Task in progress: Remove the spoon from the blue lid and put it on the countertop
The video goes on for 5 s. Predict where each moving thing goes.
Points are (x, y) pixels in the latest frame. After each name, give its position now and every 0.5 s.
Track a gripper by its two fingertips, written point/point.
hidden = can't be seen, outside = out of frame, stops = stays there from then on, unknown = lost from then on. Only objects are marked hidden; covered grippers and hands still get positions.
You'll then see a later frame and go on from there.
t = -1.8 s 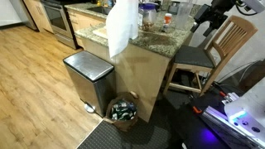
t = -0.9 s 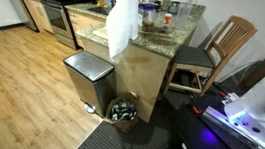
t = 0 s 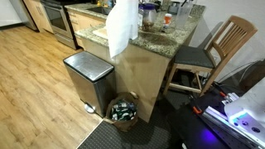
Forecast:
black robot gripper: (174, 0)/(181, 6) outside outside outside (147, 0)/(154, 3) (146, 0)/(153, 3) stops

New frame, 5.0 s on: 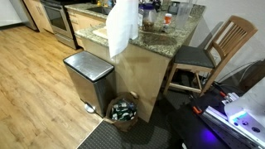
black robot gripper: (145, 1)/(152, 5) (145, 1)/(152, 4) (146, 0)/(152, 2) (145, 0)/(152, 3) (145, 2)/(151, 5) (145, 3)/(151, 6) (146, 3)/(151, 6) (148, 5)/(150, 6) stops

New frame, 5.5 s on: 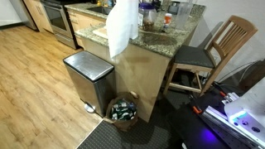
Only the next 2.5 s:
metal spoon: (149, 3) (153, 8) (158, 22) (159, 35) (158, 39) (159, 40)
black robot gripper: (150, 3)/(152, 4) (154, 8)/(156, 9) (159, 22)/(161, 23) (160, 35)/(162, 35) (159, 35)/(162, 37) (159, 30)/(163, 35)

